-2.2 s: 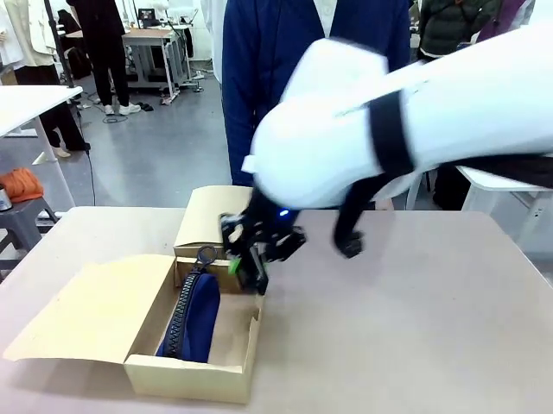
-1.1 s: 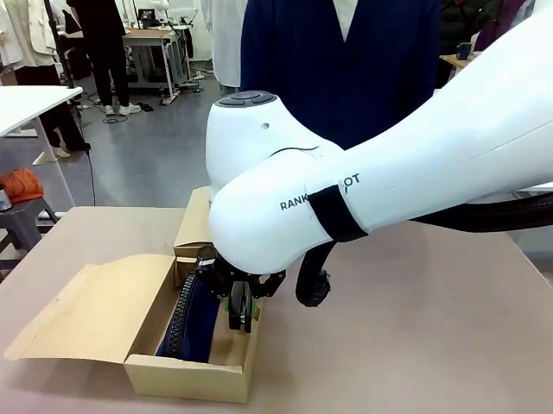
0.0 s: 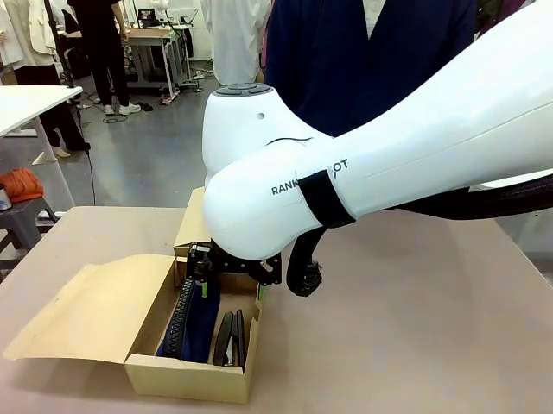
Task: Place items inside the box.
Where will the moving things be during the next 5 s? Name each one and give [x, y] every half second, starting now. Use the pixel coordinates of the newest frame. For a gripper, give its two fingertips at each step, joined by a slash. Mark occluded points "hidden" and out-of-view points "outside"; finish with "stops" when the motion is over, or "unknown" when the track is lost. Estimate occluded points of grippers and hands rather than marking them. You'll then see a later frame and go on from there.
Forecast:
robot's left gripper: outside outside outside outside outside outside outside outside outside outside [0, 269]/[16, 250]
robot's right gripper: [257, 298]/[209, 294] [253, 296]/[202, 293] [309, 286]/[262, 272] [431, 271]/[404, 232] [427, 270]/[400, 229] outside/[537, 220] outside outside stops

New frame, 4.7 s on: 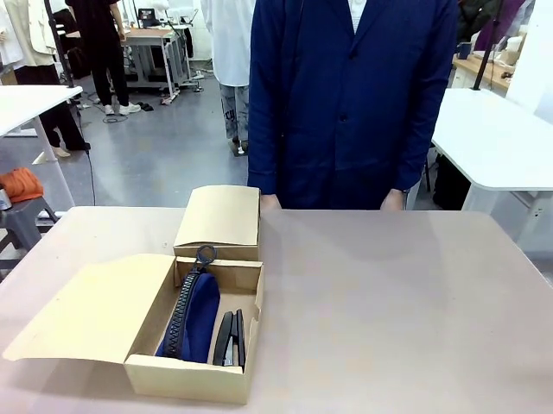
cardboard box with hinged lid: [152, 324] [152, 324] [152, 324] [152, 324] [152, 324] [149, 322] [145, 312] [159, 303] [198, 322] stops
robot's left gripper: outside outside/[14, 255] outside/[16, 259] outside/[12, 278] [22, 339]/[40, 301] [54, 344]/[73, 308] [46, 316]/[74, 276] [82, 273]/[109, 234] [220, 295]/[234, 256] [258, 337]/[268, 295] [257, 331]/[266, 290]

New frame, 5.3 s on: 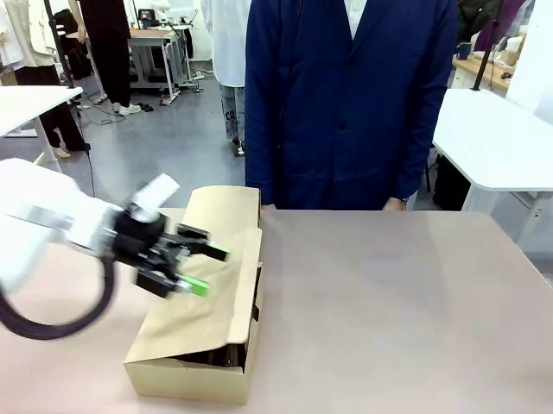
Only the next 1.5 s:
robot's left gripper: [208, 293]/[227, 258] outside/[36, 259] outside/[19, 270] outside/[13, 266]

